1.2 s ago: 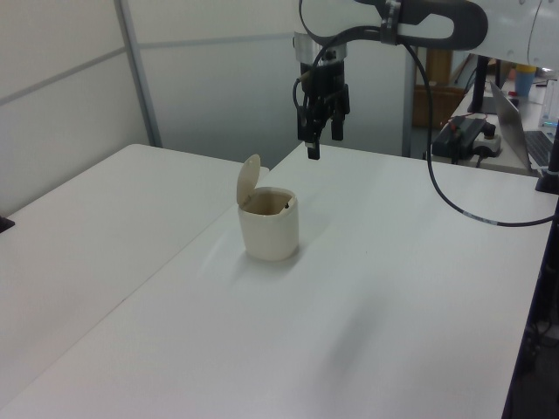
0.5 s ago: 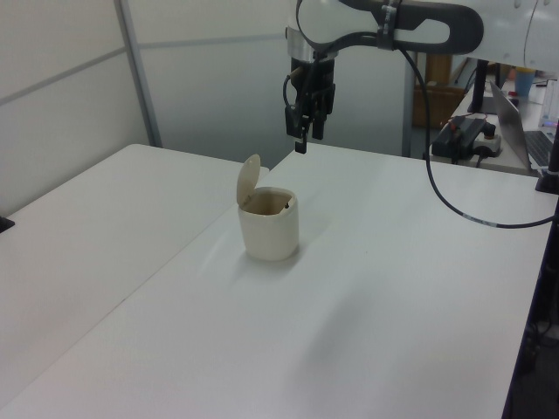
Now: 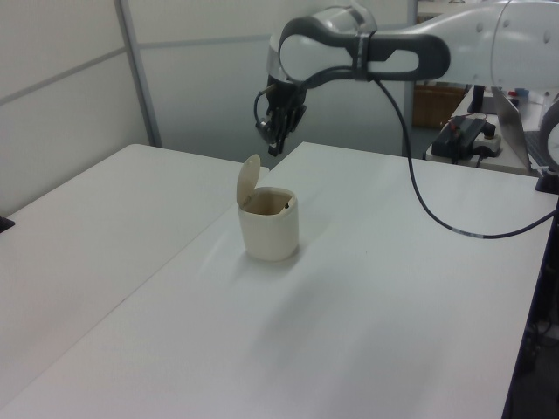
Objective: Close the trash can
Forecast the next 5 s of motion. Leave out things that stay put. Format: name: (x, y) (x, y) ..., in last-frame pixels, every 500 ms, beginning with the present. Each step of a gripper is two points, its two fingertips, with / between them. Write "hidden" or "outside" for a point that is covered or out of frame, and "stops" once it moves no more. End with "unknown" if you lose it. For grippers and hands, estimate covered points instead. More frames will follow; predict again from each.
cream trash can lid: (248, 180) (248, 180) (248, 180) (250, 180) (256, 182) (264, 193) (267, 200) stops
gripper: (278, 152)/(273, 154) (249, 144)/(248, 144) (235, 149)/(235, 149) (240, 152)/(239, 152) (255, 170)/(254, 171) (271, 193)/(271, 193) (276, 203)/(276, 203) (278, 203)/(277, 204) (271, 173)/(268, 174) (289, 132)/(269, 141) (336, 147)/(314, 167)

